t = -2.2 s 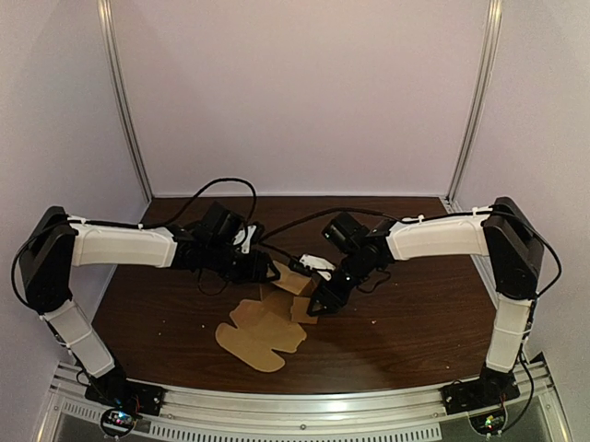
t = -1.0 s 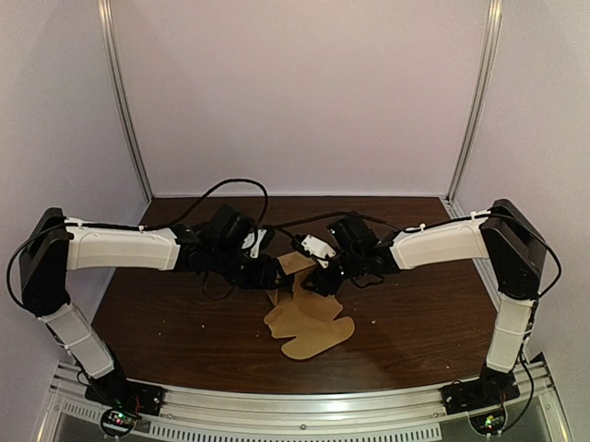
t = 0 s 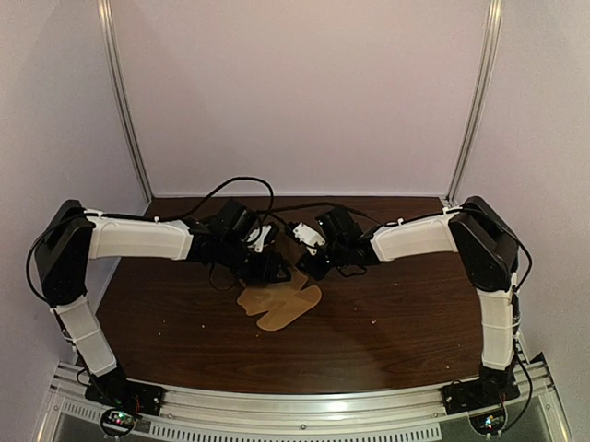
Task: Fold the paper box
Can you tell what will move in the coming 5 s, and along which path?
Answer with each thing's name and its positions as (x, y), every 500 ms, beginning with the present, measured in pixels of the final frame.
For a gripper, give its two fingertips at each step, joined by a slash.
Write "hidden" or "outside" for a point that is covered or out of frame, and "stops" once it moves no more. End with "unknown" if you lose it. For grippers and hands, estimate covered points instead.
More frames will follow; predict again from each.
brown cardboard box: (274, 278) (274, 278) (274, 278) (277, 280) (284, 282) (289, 285) (294, 289) (293, 292) (295, 292) (298, 292) (304, 287)
left gripper: (291, 275)/(289, 280) (253, 231)/(250, 236) (252, 233)/(248, 238) (260, 249)/(257, 253) (265, 252)/(262, 255) (269, 253)/(266, 257) (274, 257)/(272, 260) (276, 258)/(273, 261) (278, 257)/(275, 261) (280, 257)/(277, 261) (282, 254)/(280, 257)
right gripper: (296, 265)/(301, 270) (309, 241)/(313, 245) (309, 236)/(313, 240) (304, 248)/(307, 252) (315, 245)/(318, 248) (335, 225)/(339, 229) (317, 243)/(320, 247) (309, 253)/(313, 258) (302, 259)/(306, 264) (295, 265)/(299, 269) (292, 264)/(296, 267)

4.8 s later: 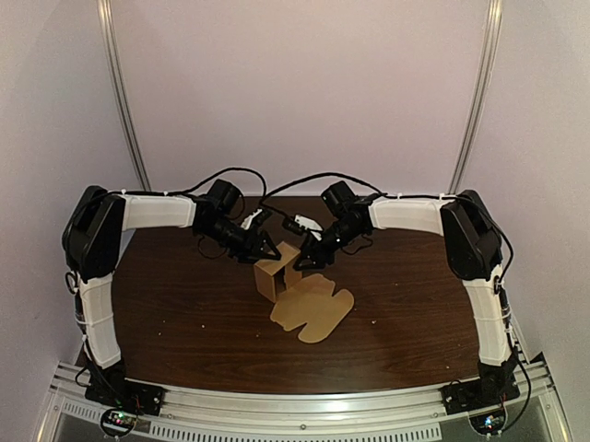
brown cardboard box: (300, 291) (308, 284) (326, 279) (364, 294) (386, 323) (380, 325) (384, 319) (374, 294) (361, 269) (357, 266) (358, 279)
left gripper: (281, 256)/(278, 260) (283, 251)/(281, 255) (284, 248)/(282, 252) (279, 250)/(277, 255) (274, 257)/(271, 261) (273, 256)/(270, 260) (272, 258)/(270, 262) (290, 263)/(287, 267) (313, 265)/(310, 270) (317, 264)/(314, 269) (301, 263)/(298, 268)
right gripper: (293, 267)/(297, 271) (291, 261)/(295, 264) (300, 258)/(304, 261) (334, 278)/(339, 281) (366, 314)/(371, 316) (369, 319)/(374, 321) (370, 314)/(375, 315) (356, 285)/(362, 286) (338, 259)/(344, 262) (331, 258)/(337, 261) (332, 272)/(339, 274)

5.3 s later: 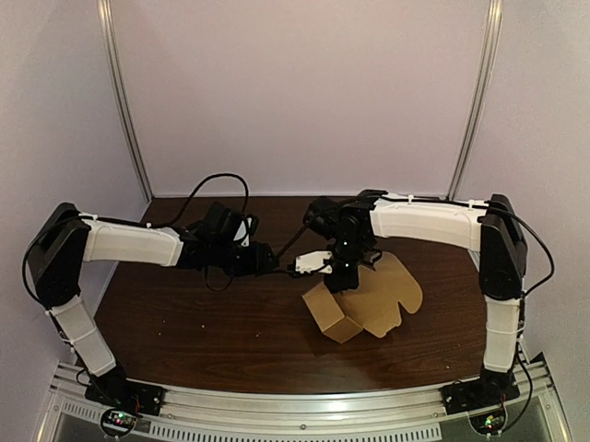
brown cardboard box: (360, 298) (339, 302) (321, 305) (321, 304) (327, 300) (333, 296) (335, 296) (337, 295) (338, 295) (338, 296) (336, 284)
left gripper: (279, 262)/(277, 267) (282, 270)/(280, 275) (288, 283)/(285, 288) (301, 309)/(297, 313) (293, 333)/(289, 338) (289, 338)/(285, 343) (299, 325)/(294, 330) (309, 311)/(304, 317) (314, 305)/(309, 310) (314, 305)/(310, 309) (302, 298)/(298, 302)
right gripper: (336, 291)/(342, 292) (352, 263)/(366, 267) (364, 242)/(385, 250) (358, 252)/(381, 258) (359, 254)/(383, 259) (361, 255)/(382, 260) (361, 258)/(375, 262) (361, 261)/(368, 264) (360, 265)/(363, 268) (356, 270)/(360, 273) (360, 251)/(364, 254)

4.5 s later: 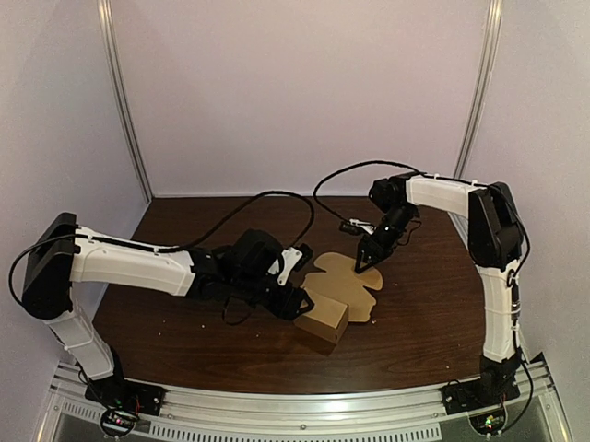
brown cardboard box: (338, 296) (336, 283) (335, 281) (335, 285) (335, 289) (334, 294) (333, 300) (332, 301) (334, 298) (335, 294) (335, 294)
left gripper: (314, 305)/(310, 309) (301, 297)/(297, 302) (299, 290)/(295, 295) (305, 283)/(301, 288) (311, 277)/(307, 282) (313, 264)/(310, 270) (309, 245)/(307, 251) (314, 239)/(312, 245) (315, 242)/(313, 248) (320, 247)/(318, 253) (330, 252)/(328, 258)
right gripper: (356, 271)/(360, 274) (360, 249)/(364, 252) (361, 242)/(365, 246) (359, 246)/(362, 250) (356, 251)/(360, 255) (353, 256)/(357, 260) (349, 261)/(354, 265) (346, 261)/(350, 265) (348, 259)/(352, 263) (349, 255)/(353, 259) (350, 254)/(354, 258)

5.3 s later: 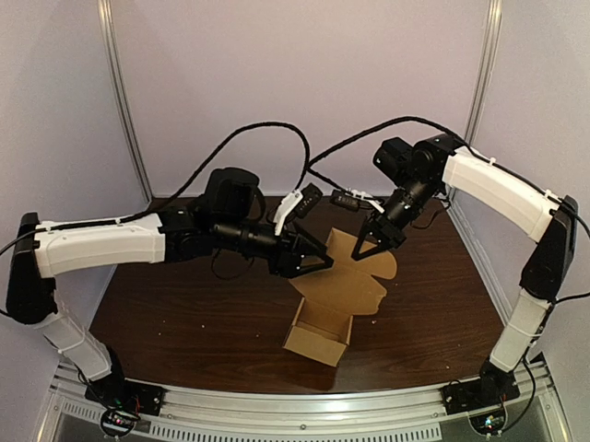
brown cardboard box: (336, 296) (338, 308) (339, 310) (339, 312) (338, 312) (336, 310) (334, 304) (332, 298) (333, 295) (336, 294) (340, 298)
left gripper: (334, 261)/(331, 266) (302, 241)/(299, 245) (319, 250)/(316, 256) (334, 261)/(331, 266) (340, 261)/(337, 266) (343, 258)/(341, 263) (339, 253)/(337, 258) (335, 248)/(333, 254) (336, 245)/(334, 250) stops
right gripper: (351, 257)/(356, 261) (358, 265)/(362, 269) (357, 267)/(362, 271) (357, 269)/(361, 272) (356, 269)/(360, 272) (358, 268)/(363, 271) (367, 264)/(372, 267) (376, 260)/(381, 264) (376, 260)/(381, 264) (373, 259)/(377, 262) (372, 258)/(376, 262)

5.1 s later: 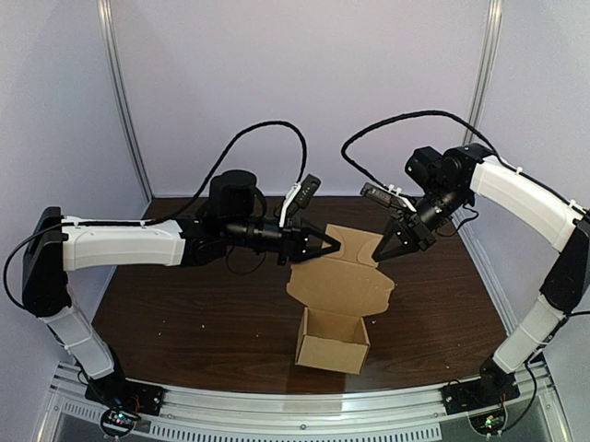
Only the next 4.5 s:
left gripper: (341, 244)/(338, 250) (343, 248)/(340, 252) (343, 251)/(340, 257) (341, 252)/(338, 258) (338, 251)/(335, 257) (331, 255)/(328, 261) (321, 264)/(319, 269) (312, 273)/(310, 277) (308, 280)/(305, 286) (309, 281)/(306, 286)
right gripper: (372, 258)/(376, 262) (369, 261)/(373, 264) (367, 265)/(371, 269) (366, 268)/(370, 272) (365, 270)/(369, 274) (366, 268)/(370, 272) (368, 264)/(373, 268) (371, 259)/(375, 264) (355, 248)/(358, 252) (357, 242)/(361, 246)

